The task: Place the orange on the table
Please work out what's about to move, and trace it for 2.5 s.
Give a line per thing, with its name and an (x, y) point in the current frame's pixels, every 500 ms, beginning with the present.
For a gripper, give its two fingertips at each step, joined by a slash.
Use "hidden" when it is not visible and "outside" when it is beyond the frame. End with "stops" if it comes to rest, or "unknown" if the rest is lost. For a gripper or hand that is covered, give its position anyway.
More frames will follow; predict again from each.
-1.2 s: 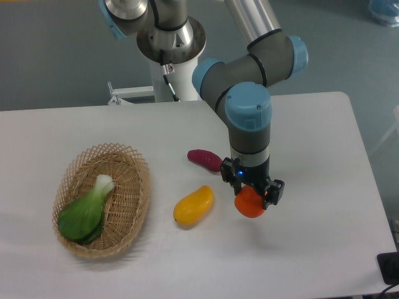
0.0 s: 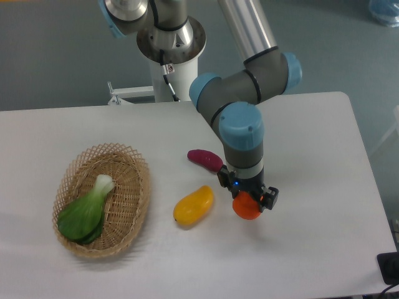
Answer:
orange: (247, 205) (258, 208) (279, 205) (289, 214) (299, 223) (299, 223)
gripper: (260, 207)/(239, 196) (260, 215)/(237, 205) (265, 217)/(233, 204) (278, 214)/(243, 203) (312, 204)/(274, 197) (324, 189)/(288, 172)

